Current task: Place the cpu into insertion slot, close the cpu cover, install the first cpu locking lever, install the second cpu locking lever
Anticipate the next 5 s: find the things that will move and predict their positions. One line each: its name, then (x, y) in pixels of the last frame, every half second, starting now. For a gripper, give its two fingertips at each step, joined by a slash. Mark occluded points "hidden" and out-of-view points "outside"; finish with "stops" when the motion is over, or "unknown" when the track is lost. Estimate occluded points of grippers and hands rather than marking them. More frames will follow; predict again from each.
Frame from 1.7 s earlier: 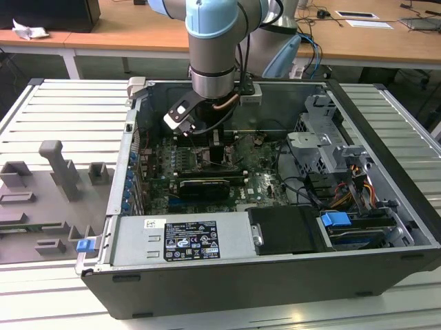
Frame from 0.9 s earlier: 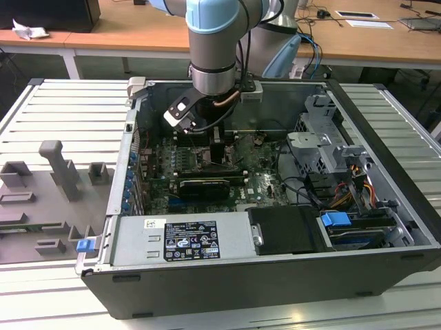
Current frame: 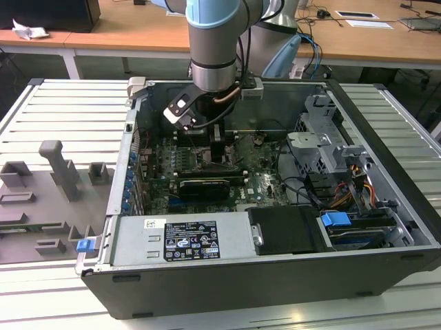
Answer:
gripper: (217, 165)/(215, 150) (217, 164)/(216, 154) (217, 159)/(217, 159) (218, 156)/(218, 156) (218, 152)/(218, 152) (219, 146)/(219, 146) (222, 140)/(222, 140) (230, 140)/(230, 139) (238, 140)/(238, 139) (245, 140)/(245, 140) (250, 141)/(249, 141)

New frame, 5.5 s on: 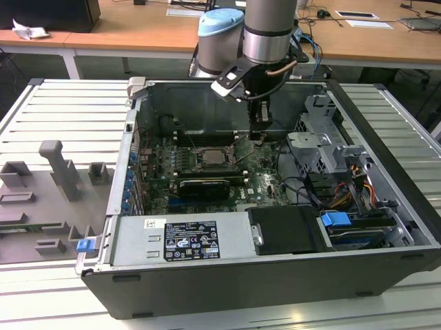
metal cpu socket cover: (243, 148) (243, 148) (243, 148) (243, 148) (240, 148) (235, 146) (232, 146) (224, 150) (216, 154) stops
gripper: (254, 141)/(254, 141) (259, 142)/(259, 141) (261, 142)/(261, 142) (262, 144)/(262, 144) (258, 145)/(258, 145) (252, 145)/(252, 145) (245, 145)/(245, 145) (240, 146)/(240, 146) (234, 147)/(234, 147) (229, 149)/(229, 149) (224, 150)/(224, 150)

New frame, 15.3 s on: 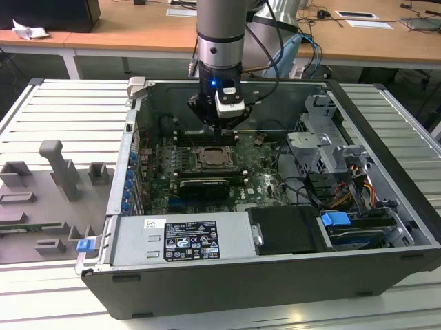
gripper: (219, 143)/(219, 143) (219, 142)/(219, 142) (219, 142)/(219, 142) (217, 142)/(216, 142) (213, 142)/(212, 142) (211, 143)/(211, 143) (209, 143)/(209, 143) (205, 143)/(204, 143) (200, 141)/(200, 141) (190, 140)/(190, 140) (181, 140)/(181, 140)

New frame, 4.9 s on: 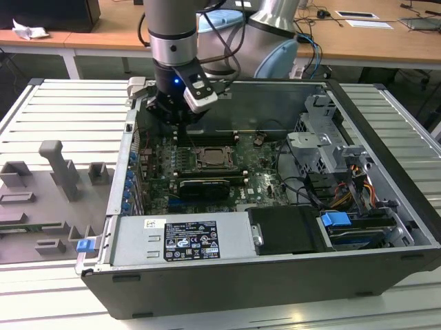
thin metal cpu locking lever: (189, 138) (189, 138) (189, 138) (189, 138) (194, 138) (199, 139) (205, 141) (210, 142) stops
gripper: (183, 140)/(183, 140) (178, 140)/(178, 140) (177, 137)/(177, 137) (178, 134)/(178, 134) (187, 134)/(186, 134) (194, 134)/(194, 134) (194, 132)/(194, 132) (195, 135)/(195, 135) (200, 138)/(199, 138) (203, 140)/(203, 140) (206, 140)/(206, 140)

